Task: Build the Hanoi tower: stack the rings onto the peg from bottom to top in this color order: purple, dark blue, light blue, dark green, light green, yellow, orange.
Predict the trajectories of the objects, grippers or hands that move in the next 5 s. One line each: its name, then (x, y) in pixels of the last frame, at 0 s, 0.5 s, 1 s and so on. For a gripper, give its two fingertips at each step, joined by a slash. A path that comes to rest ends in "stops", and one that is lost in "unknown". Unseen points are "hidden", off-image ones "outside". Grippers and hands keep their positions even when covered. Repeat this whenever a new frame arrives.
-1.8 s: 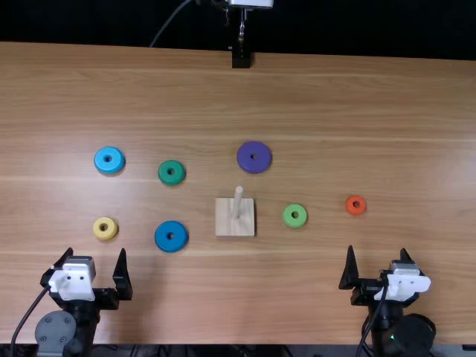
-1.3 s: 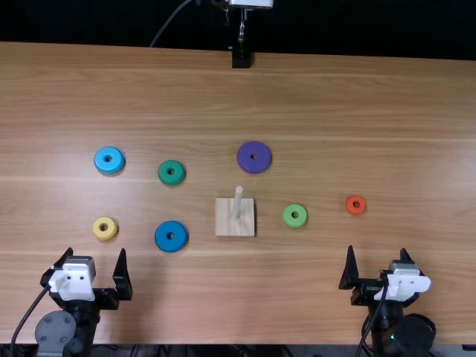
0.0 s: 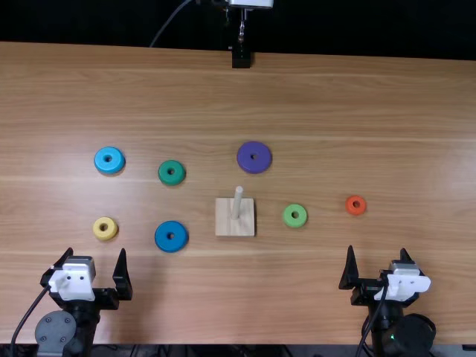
robot's right gripper: (351, 247)/(400, 249) (350, 247)/(400, 249) (351, 247)/(400, 249) (352, 246)/(402, 248) (382, 219)/(444, 222) (312, 177)/(367, 163) (280, 165)/(328, 161) (255, 147)/(298, 143) (236, 152)/(276, 145) (233, 153)/(273, 146) (233, 153)/(273, 145)

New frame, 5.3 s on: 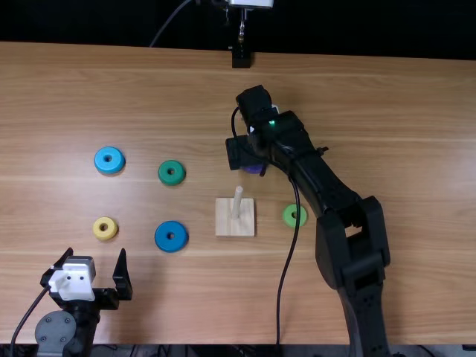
purple ring: (254, 157) (254, 157) (255, 158) (260, 166) (260, 153) hidden hidden hidden hidden hidden hidden
robot's right gripper: (233, 154)/(272, 147) (235, 159)/(273, 152) (234, 161)/(266, 154) (241, 170)/(276, 161) (237, 157)/(275, 147) (216, 152)/(256, 138) (227, 179)/(267, 162) (230, 190)/(269, 172) (219, 200)/(257, 180) stops

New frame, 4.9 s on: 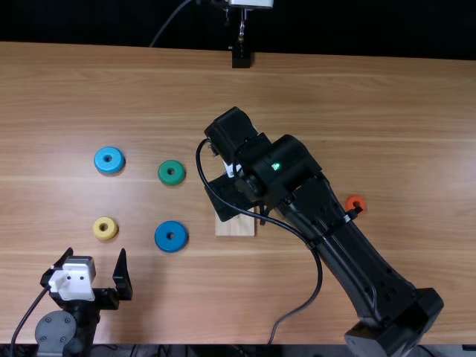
robot's right gripper: (218, 200)/(256, 180) (219, 198)/(256, 179) (219, 191)/(258, 173) (216, 192)/(260, 171) (218, 148)/(265, 131) (303, 124)/(356, 120) (363, 166)/(416, 172) (353, 230)/(405, 230) (352, 241)/(403, 241) (349, 247)/(399, 247) (349, 248)/(399, 248)

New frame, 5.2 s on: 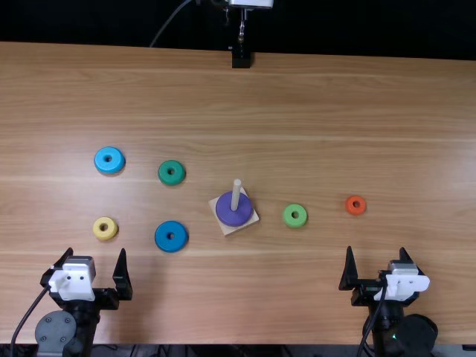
robot's left gripper: (76, 250)/(125, 251) (76, 250)/(125, 251) (71, 246)/(121, 247) (52, 220)/(110, 221) (76, 217)/(129, 221) (115, 223)/(162, 234) (135, 231)/(179, 247) (143, 224)/(184, 240) (148, 222)/(189, 238) (151, 223)/(191, 239) (149, 232)/(188, 247)

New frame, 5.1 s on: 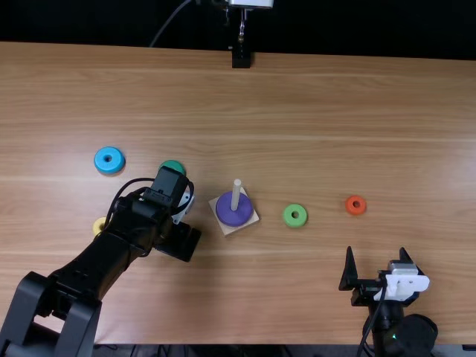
robot's left gripper: (149, 232)/(188, 247) (157, 235)/(186, 246) (159, 226)/(188, 237) (149, 213)/(182, 224) (160, 178)/(195, 191) (186, 177)/(220, 192) (209, 173)/(242, 189) (218, 175)/(251, 191) (220, 176)/(253, 192) (214, 179)/(253, 198) (216, 173)/(259, 194)

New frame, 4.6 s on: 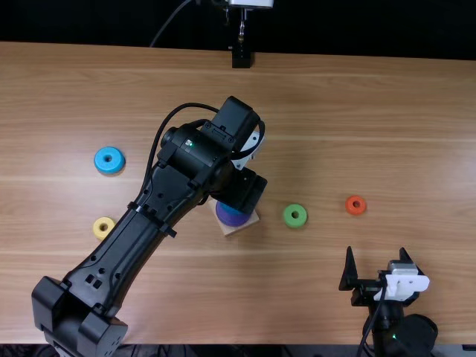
light blue ring: (109, 160) (109, 160) (109, 160) (109, 160) (109, 160) (109, 160) (109, 160) (109, 160) (111, 158) (113, 153) (115, 150)
robot's left gripper: (214, 179)/(254, 198) (219, 164)/(262, 184) (174, 130)/(224, 144) (89, 149)/(141, 147) (99, 161)/(145, 164) (91, 155)/(134, 157) (84, 160)/(127, 161) (83, 160)/(126, 161) (88, 163)/(124, 164) (91, 163)/(121, 164) (102, 154)/(132, 153)

